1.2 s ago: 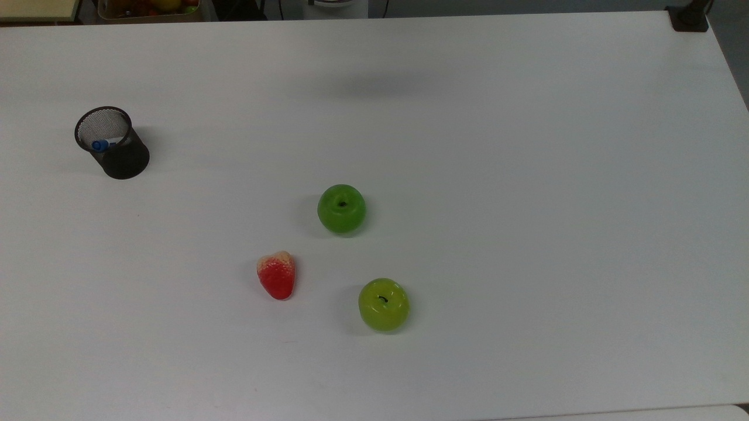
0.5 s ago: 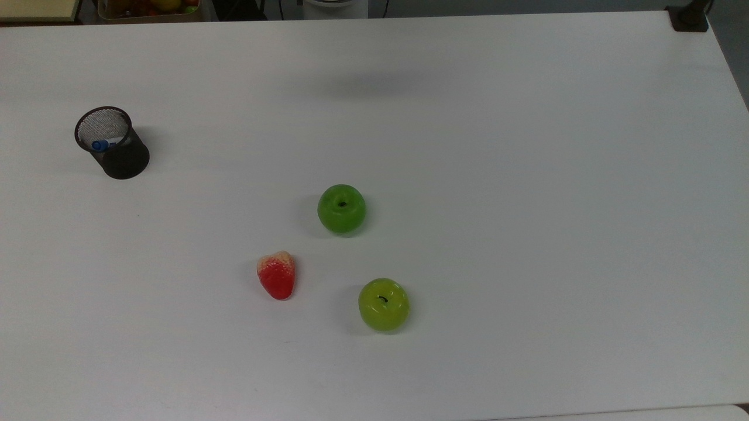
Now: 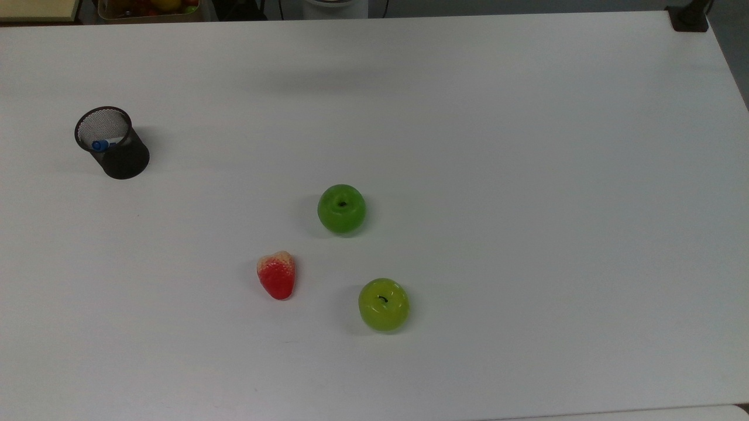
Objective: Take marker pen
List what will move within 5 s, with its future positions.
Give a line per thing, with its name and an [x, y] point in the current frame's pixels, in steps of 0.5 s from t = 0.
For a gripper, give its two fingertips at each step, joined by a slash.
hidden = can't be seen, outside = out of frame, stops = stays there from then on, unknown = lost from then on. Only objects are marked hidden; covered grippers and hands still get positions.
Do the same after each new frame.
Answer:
blue and white marker pen: [112, 144] [112, 144] [112, 144] [112, 144] [112, 144] [112, 144] [112, 144] [101, 136] [76, 113] [81, 91] [176, 106]
gripper: outside [105, 25]/[170, 36] [70, 82]/[130, 95] [65, 116]/[121, 127] [75, 140]/[118, 149] [88, 146]/[110, 151] [95, 149]/[105, 151] [92, 147]/[102, 149] [55, 115]/[67, 118] [33, 76]/[46, 79] [165, 107]/[177, 109]

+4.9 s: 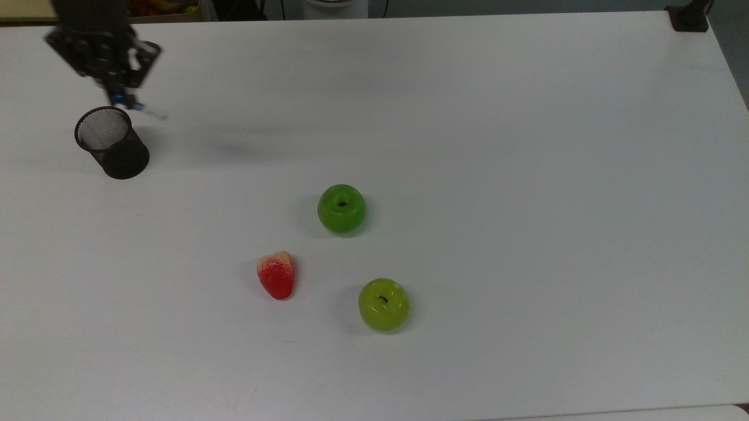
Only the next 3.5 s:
blue and white marker pen: [139, 108] [279, 100] [354, 101] [366, 113] [344, 137] [304, 141] [267, 143] [243, 144]
gripper: [117, 102]/[129, 105] [267, 101]/[278, 102] [354, 104]/[364, 104] [363, 119]/[373, 119] [350, 121]/[385, 120] [342, 120]/[394, 118] [315, 82]/[375, 84] [263, 4]/[327, 12]

